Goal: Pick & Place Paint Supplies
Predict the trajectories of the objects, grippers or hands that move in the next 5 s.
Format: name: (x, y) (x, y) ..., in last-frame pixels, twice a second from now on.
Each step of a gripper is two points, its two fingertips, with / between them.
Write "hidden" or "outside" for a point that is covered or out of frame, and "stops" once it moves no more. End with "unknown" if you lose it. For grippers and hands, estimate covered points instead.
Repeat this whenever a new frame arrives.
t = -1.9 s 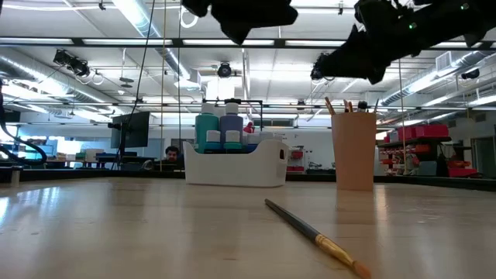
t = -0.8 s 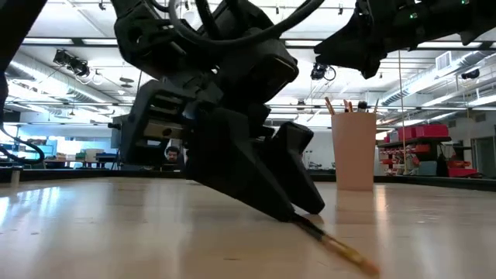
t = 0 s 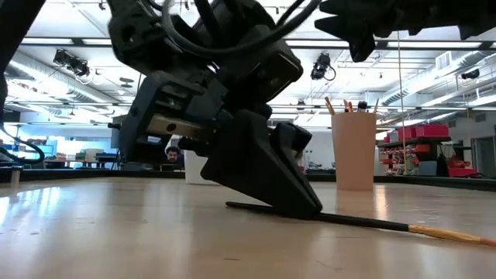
black-handled paintbrush: (369, 223) (405, 224) (429, 224) (418, 218) (396, 207) (397, 203) (395, 200) stops
robot's left gripper: (294, 248)/(290, 249) (332, 228)/(325, 234) (355, 252)/(351, 260) (363, 226)/(362, 227) (345, 176)/(345, 176) (344, 165)/(345, 165) (336, 166)/(338, 169) (323, 175)/(327, 179) stops
robot's right gripper: (319, 9)/(314, 24) outside/(317, 10) outside/(317, 9) outside (383, 41)/(359, 56) (415, 139)/(396, 145) (450, 189)/(426, 191) (465, 207)/(439, 206) (465, 214)/(460, 213) (466, 213)/(452, 209) (476, 215)/(458, 211)

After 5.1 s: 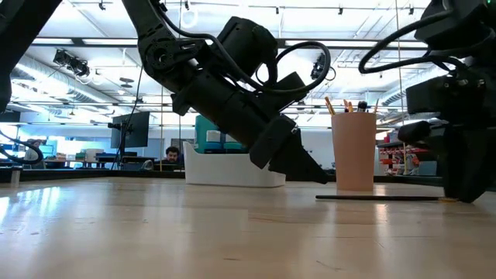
black-handled paintbrush: (396, 198) (397, 199) (398, 199) (397, 199) (393, 185) (382, 135) (372, 85) (365, 60) (359, 70) (346, 89) (345, 143)
robot's left gripper: (323, 175)/(327, 179) (323, 175)/(327, 179) (324, 175)/(327, 178) (324, 174)/(328, 178) (324, 174)/(328, 178) (312, 84)/(317, 86) (253, 18)/(257, 16) (242, 55)/(245, 55) stops
robot's right gripper: (481, 214)/(466, 211) (481, 205)/(479, 205) outside/(470, 200) (474, 203)/(450, 200) (458, 201)/(457, 201) (442, 136)/(442, 136) (398, 50)/(398, 50) (380, 40)/(380, 40) (376, 48)/(376, 48) (348, 69)/(347, 69) (342, 73)/(338, 70)

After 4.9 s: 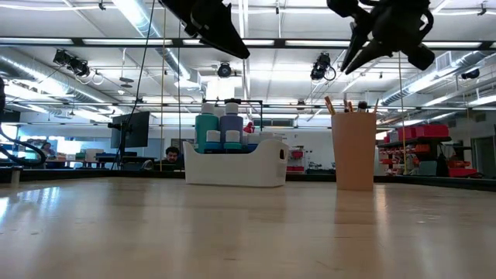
robot's left gripper: (243, 54)/(247, 54) (244, 32)/(247, 30) outside outside (136, 29)/(131, 22) (130, 27)/(127, 21) (127, 37)/(124, 32) (126, 44)/(123, 38) (125, 43)/(120, 38) (127, 49)/(122, 45) (127, 53)/(122, 48)
robot's right gripper: (346, 73)/(342, 71) (301, 10)/(300, 7) outside outside (378, 8)/(378, 9) (391, 30)/(390, 30) (402, 31)/(402, 31) (410, 36)/(409, 36) (410, 35)/(409, 36) (407, 45)/(406, 45) (403, 57)/(402, 57)

